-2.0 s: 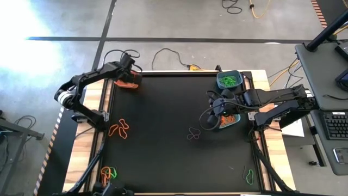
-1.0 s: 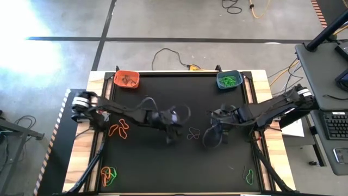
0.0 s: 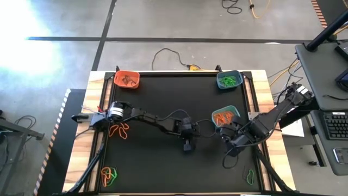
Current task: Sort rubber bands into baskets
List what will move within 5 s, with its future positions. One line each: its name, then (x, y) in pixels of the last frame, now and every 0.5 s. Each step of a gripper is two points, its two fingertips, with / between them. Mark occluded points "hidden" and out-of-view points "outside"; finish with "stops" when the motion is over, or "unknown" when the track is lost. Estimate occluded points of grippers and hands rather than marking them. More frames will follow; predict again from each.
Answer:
orange rubber band: (124, 124) (124, 124) (124, 124) (124, 124) (124, 124) (124, 124) hidden hidden hidden hidden (133, 128)
left gripper: (192, 134)/(194, 136) (190, 130)/(191, 131) (159, 93)/(160, 94) (138, 82)/(140, 83) (129, 79)/(133, 80) (128, 79)/(134, 81) (127, 91)/(132, 93) (125, 112)/(128, 113) (123, 128)/(125, 129) (125, 125)/(127, 127) (133, 125)/(134, 126)
right gripper: (221, 142)/(226, 134) (225, 139)/(229, 132) (223, 136)/(227, 129) (220, 138)/(225, 131) (217, 140)/(222, 133) (215, 138)/(219, 130) (211, 131)/(216, 122) (207, 123)/(212, 114) (204, 117)/(208, 107) (204, 117)/(208, 108) (203, 120)/(207, 111)

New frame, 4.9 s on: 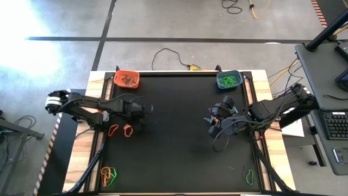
orange rubber band: (127, 127) (156, 133) (186, 139) hidden hidden hidden hidden hidden (192, 145) hidden hidden
left gripper: (127, 124)/(129, 125) (156, 130)/(157, 131) (184, 136)/(185, 137) (191, 139)/(192, 140) (192, 140)/(194, 141) (192, 140)/(194, 141) (192, 140)/(194, 141) (189, 141)/(193, 140) (184, 142)/(191, 137) (154, 133)/(160, 129) (134, 132)/(140, 128)
right gripper: (204, 118)/(208, 109) (200, 128)/(204, 120) (197, 138)/(200, 130) (193, 143)/(196, 136) (190, 145)/(193, 139) (190, 144)/(193, 140) (191, 143)/(193, 141) (191, 143)/(193, 142) (192, 143)/(194, 142) (213, 128)/(215, 126) (221, 119)/(222, 117)

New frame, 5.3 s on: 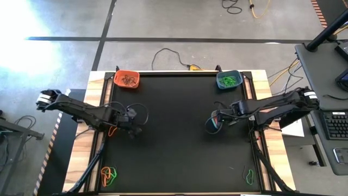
orange rubber band: hidden hidden hidden hidden (178, 133) hidden (182, 136) (181, 136) (180, 136) (179, 135) (189, 130)
left gripper: (130, 132)/(136, 128) (132, 133)/(136, 130) (135, 132)/(137, 131) (157, 131)/(159, 129) (178, 133)/(179, 131) (182, 136)/(183, 134) (178, 138)/(181, 134) (158, 136)/(161, 131) (134, 133)/(137, 127) (124, 132)/(128, 126) (124, 131)/(129, 126)
right gripper: (222, 119)/(223, 118) (221, 119)/(223, 113) (217, 109)/(219, 102) (205, 120)/(205, 113) (197, 129)/(196, 122) (190, 134)/(189, 126) (187, 138)/(187, 131) (185, 138)/(185, 132) (182, 137)/(182, 133) (181, 136)/(181, 134) (189, 129)/(189, 128)

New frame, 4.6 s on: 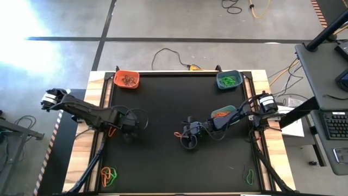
orange rubber band: (179, 135) (192, 128) (207, 117) (218, 118) (219, 118) (219, 117) (220, 117) (220, 118) (220, 118) (220, 118) hidden
orange rubber band: (113, 130) (113, 130) (113, 130) (113, 130) (113, 130) (113, 130) (113, 130) (113, 130) (113, 130) (113, 131) (149, 130)
left gripper: (122, 132)/(127, 126) (125, 131)/(129, 126) (125, 131)/(130, 126) (125, 131)/(130, 125) (125, 130)/(130, 125) (125, 130)/(130, 124) (125, 127)/(129, 121) (120, 126)/(123, 120) (115, 127)/(117, 123) (115, 128)/(117, 127) (148, 129)/(150, 128)
right gripper: (181, 136)/(181, 134) (191, 127)/(191, 126) (209, 117)/(209, 115) (220, 118)/(220, 117) (221, 119)/(221, 117) (222, 116)/(222, 115) (222, 114)/(222, 112) (221, 116)/(221, 111) (219, 118)/(220, 111) (219, 118)/(220, 111) (210, 116)/(211, 108)

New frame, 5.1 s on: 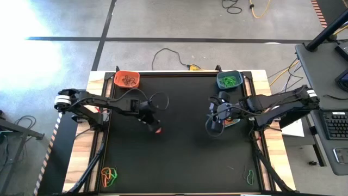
orange rubber band: (158, 130) (182, 129) (179, 131) (171, 127) (169, 123) hidden hidden hidden hidden (224, 117) (224, 117)
left gripper: (156, 130)/(158, 128) (180, 126)/(181, 125) (178, 129)/(178, 127) (169, 130)/(170, 128) (155, 134)/(157, 128) (147, 138)/(150, 130) (150, 147)/(155, 139) (152, 155)/(158, 147) (150, 158)/(157, 152) (149, 158)/(156, 153) (148, 160)/(156, 154)
right gripper: (207, 115)/(209, 107) (188, 124)/(188, 115) (184, 129)/(185, 121) (172, 128)/(174, 121) (166, 124)/(167, 121) (169, 121)/(170, 119) (192, 116)/(193, 114) (212, 115)/(213, 113) (222, 124)/(223, 120) (227, 150)/(229, 144) (242, 172)/(244, 167)

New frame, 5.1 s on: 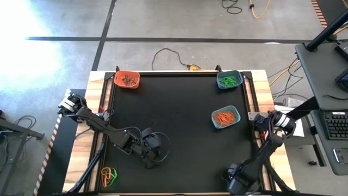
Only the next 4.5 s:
left gripper: (148, 160)/(156, 155) (142, 163)/(150, 158) (137, 166)/(145, 161) (132, 168)/(139, 164) (120, 173)/(127, 171) (114, 173)/(121, 172) (113, 165)/(121, 163) (121, 146)/(128, 142) (124, 142)/(131, 138) (126, 143)/(133, 139)
right gripper: (245, 176)/(248, 172) (221, 162)/(223, 159) (197, 148)/(199, 146) (173, 134)/(175, 132) (164, 131)/(165, 130) (173, 115)/(174, 113) (203, 89)/(204, 88) (222, 82)/(224, 80) (218, 87)/(220, 84) (209, 95)/(210, 88)

